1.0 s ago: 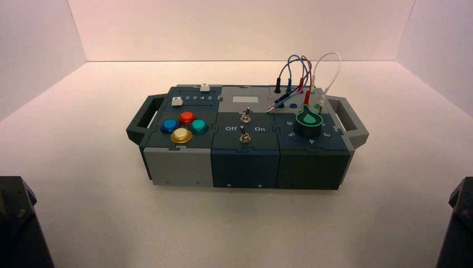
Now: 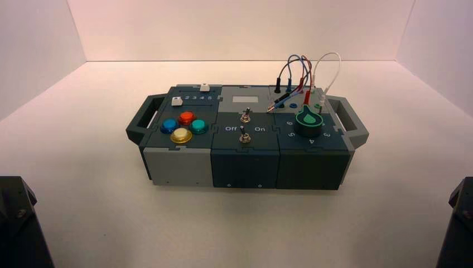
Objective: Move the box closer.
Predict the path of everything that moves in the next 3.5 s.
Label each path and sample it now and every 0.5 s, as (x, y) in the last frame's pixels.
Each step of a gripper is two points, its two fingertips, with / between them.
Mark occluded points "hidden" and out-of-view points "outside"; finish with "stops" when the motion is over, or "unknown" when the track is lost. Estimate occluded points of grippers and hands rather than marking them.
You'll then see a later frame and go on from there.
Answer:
gray control box with buttons, switches and wires: (247, 135) (247, 135) (247, 135) (247, 135) (247, 136) (248, 147) (249, 165) (249, 171)
robot's left gripper: outside outside (179, 24)/(179, 24) (204, 59)/(204, 59) (205, 83)/(205, 83) (201, 90)/(201, 90) (198, 101)/(198, 101) (195, 96)/(195, 96)
robot's right gripper: outside outside (295, 25)/(295, 25) (288, 69)/(289, 69) (286, 89)/(287, 89) (291, 100)/(292, 100) (294, 111)/(295, 111) (294, 102)/(294, 102)

